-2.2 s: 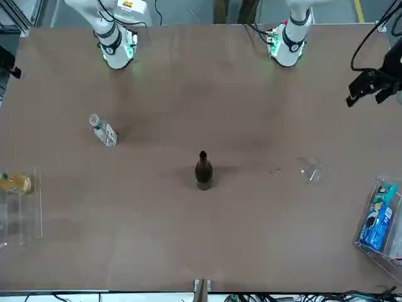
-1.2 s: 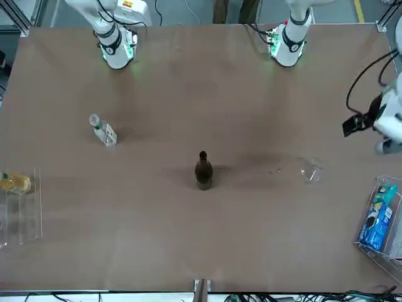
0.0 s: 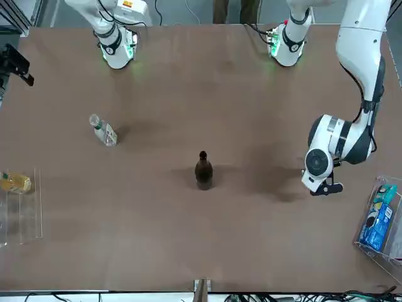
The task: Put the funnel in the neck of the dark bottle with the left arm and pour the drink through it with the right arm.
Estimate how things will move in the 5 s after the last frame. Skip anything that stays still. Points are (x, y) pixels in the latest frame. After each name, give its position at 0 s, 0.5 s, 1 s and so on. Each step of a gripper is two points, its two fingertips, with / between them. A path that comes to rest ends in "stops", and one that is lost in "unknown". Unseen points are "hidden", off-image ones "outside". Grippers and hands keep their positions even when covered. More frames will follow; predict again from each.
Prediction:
clear funnel: hidden hidden hidden (291, 157) (257, 147) (224, 132) (211, 136) (208, 140) (206, 143) (205, 146) (204, 147)
left gripper: (32, 85)/(2, 89) (37, 86)/(7, 89) (41, 88)/(11, 91) (41, 91)/(11, 94) (40, 90)/(11, 93) (41, 83)/(14, 89) (40, 83)/(19, 95) (44, 82)/(29, 100) (52, 85)/(40, 107) (60, 91)/(51, 116) (77, 103)/(72, 127)
right gripper: (306, 173)/(327, 177) (307, 171)/(322, 175) (309, 166)/(318, 171) (300, 155)/(306, 162) (268, 144)/(272, 151) (235, 130)/(239, 138) (221, 134)/(225, 144) (218, 136)/(222, 146) (216, 139)/(220, 149) (215, 140)/(219, 150) (221, 132)/(228, 143)

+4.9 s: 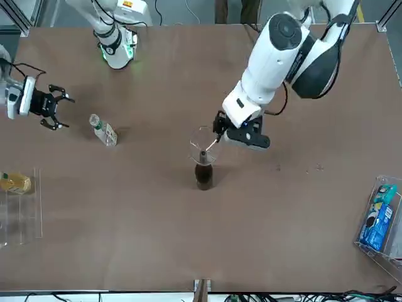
clear plastic drink bottle: (104, 131) (104, 131) (104, 131) (104, 131) (104, 131) (104, 131) (105, 131) (104, 133) (98, 139) (95, 144) (107, 138)
left gripper: (75, 102)/(69, 126) (87, 106)/(84, 129) (92, 111)/(89, 134) (95, 115)/(95, 140) (98, 117)/(98, 144) (103, 120)/(105, 145) (105, 124)/(108, 139) (105, 125)/(108, 139) (100, 129)/(100, 147) (98, 132)/(94, 152) (112, 126)/(104, 147)
right gripper: (215, 132)/(219, 142) (247, 131)/(265, 148) (247, 133)/(261, 155) (238, 127)/(249, 153) (223, 126)/(225, 157) (213, 132)/(212, 165) (205, 137)/(206, 170) (200, 139)/(202, 172) (198, 142)/(201, 169) (197, 144)/(200, 167) (197, 148)/(201, 163)

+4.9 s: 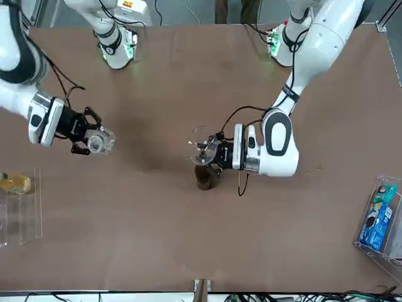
clear plastic drink bottle: (100, 142) (131, 123) (151, 99) (168, 90) (181, 91) (191, 95) (200, 99) (205, 98) (208, 95) (208, 95) (204, 98)
left gripper: (106, 130)/(99, 151) (136, 112)/(124, 131) (159, 86)/(143, 99) (176, 77)/(158, 83) (190, 79)/(171, 80) (200, 85)/(182, 84) (209, 93)/(193, 90) (213, 93)/(198, 89) (216, 92)/(200, 87) (216, 93)/(200, 87) (212, 94)/(196, 90)

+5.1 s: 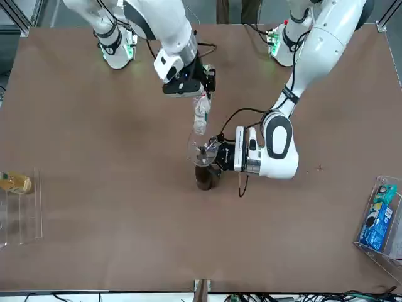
clear plastic drink bottle: (203, 99) (183, 103) (145, 132) (105, 153) (84, 154) (85, 147) (86, 140) (103, 132) (109, 129) (110, 130) (109, 133)
left gripper: (211, 94)/(195, 91) (192, 91)/(173, 94) (152, 119)/(134, 127) (111, 139)/(94, 152) (90, 142)/(76, 159) (90, 137)/(81, 155) (90, 132)/(87, 150) (104, 125)/(105, 140) (110, 121)/(113, 136) (110, 123)/(113, 137) (110, 126)/(112, 141)
right gripper: (198, 149)/(202, 163) (198, 148)/(202, 164) (201, 141)/(202, 172) (221, 149)/(217, 178) (255, 158)/(252, 181) (285, 151)/(295, 174) (314, 145)/(337, 167) (330, 123)/(359, 133) (336, 109)/(365, 113) (336, 107)/(365, 110) (337, 113)/(367, 115)

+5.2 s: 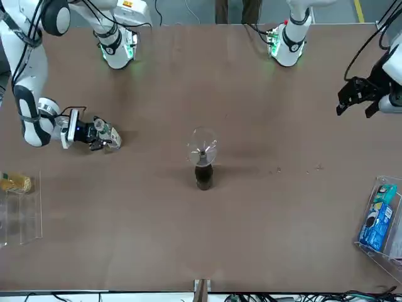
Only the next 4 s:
left gripper: (110, 127)/(112, 142) (110, 125)/(111, 146) (110, 123)/(110, 149) (103, 122)/(101, 149) (90, 121)/(87, 146) (74, 117)/(69, 142) (47, 106)/(38, 134) (41, 100)/(23, 121) (49, 94)/(24, 100)

